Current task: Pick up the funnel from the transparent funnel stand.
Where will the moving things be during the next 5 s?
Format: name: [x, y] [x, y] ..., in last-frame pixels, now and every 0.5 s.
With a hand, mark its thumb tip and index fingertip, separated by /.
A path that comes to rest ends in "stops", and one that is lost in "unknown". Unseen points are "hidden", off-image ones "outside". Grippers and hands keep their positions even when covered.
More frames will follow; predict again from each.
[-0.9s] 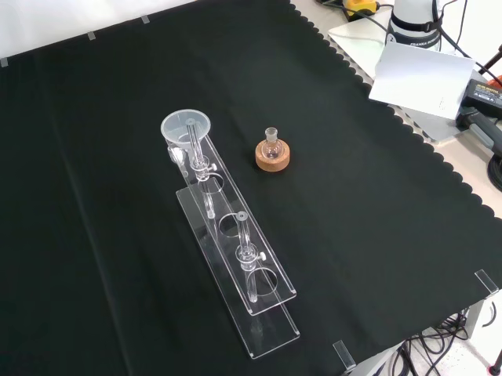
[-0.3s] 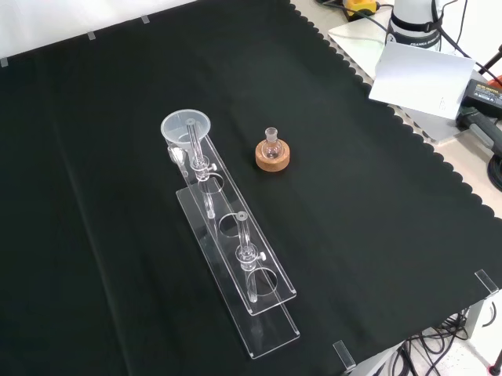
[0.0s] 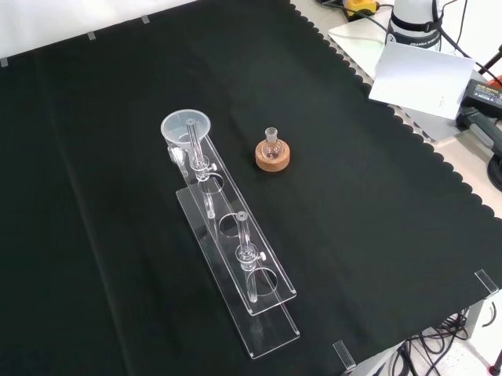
five-fingered robot hand: outside outside outside outside outside [213, 70]/[135, 60] [221, 91]/[143, 89] [231, 117]/[153, 125] [227, 122]/[155, 134] [222, 127]/[156, 142] [219, 129]/[155, 145]

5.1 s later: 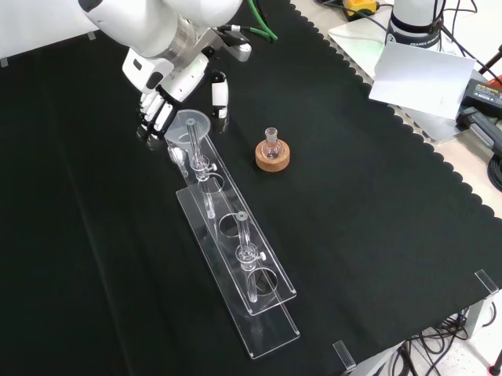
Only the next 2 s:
translucent plastic funnel: [186, 136] [186, 135] [187, 133] [190, 112] [194, 87]
five-fingered robot hand: [219, 129]/[155, 146] [218, 129]/[156, 141] [217, 128]/[156, 136] [221, 109]/[157, 114] [227, 86]/[158, 87]

